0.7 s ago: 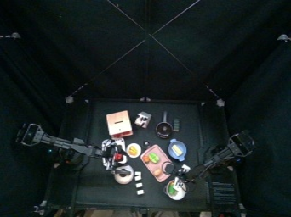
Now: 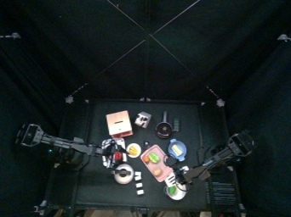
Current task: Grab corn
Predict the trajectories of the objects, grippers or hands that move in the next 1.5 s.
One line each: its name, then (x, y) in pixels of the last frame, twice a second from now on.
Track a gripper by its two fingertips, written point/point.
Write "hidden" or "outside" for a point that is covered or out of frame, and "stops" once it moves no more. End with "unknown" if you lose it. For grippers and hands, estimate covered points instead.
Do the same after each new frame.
robot's right gripper: (168, 180)/(175, 176) (171, 187)/(180, 184) stops

